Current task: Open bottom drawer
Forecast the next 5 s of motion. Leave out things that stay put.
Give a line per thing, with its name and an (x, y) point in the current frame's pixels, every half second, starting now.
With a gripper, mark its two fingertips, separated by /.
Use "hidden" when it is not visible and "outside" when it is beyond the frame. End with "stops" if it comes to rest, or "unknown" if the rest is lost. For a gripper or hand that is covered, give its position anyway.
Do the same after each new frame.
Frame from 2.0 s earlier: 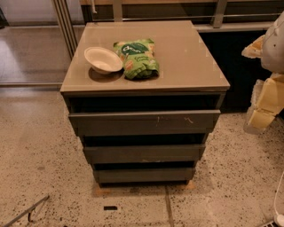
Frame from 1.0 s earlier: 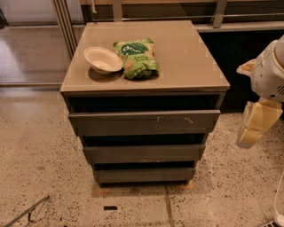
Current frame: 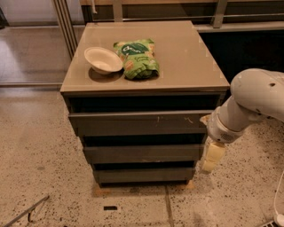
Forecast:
robot gripper with yellow fingers: (201, 119)/(205, 172) (199, 124)/(203, 176) (197, 129)/(202, 179) (193, 137)/(196, 182) (192, 144)/(190, 183) (193, 144)/(192, 183) (194, 145)/(194, 183) (193, 152)/(194, 188) (190, 160)/(190, 196) (183, 165)/(185, 201) (180, 168)/(183, 205)

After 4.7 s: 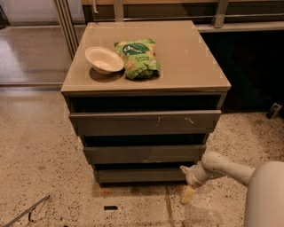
robot gripper with yellow fingers: (180, 167)/(183, 203) (180, 169)/(183, 206) (179, 170)/(182, 208) (176, 169)/(179, 208) (174, 168)/(176, 205) (171, 166)/(175, 201) (171, 164)/(174, 198) (171, 164)/(173, 197) (171, 166)/(174, 198) (171, 167)/(174, 200) (172, 170)/(176, 203)

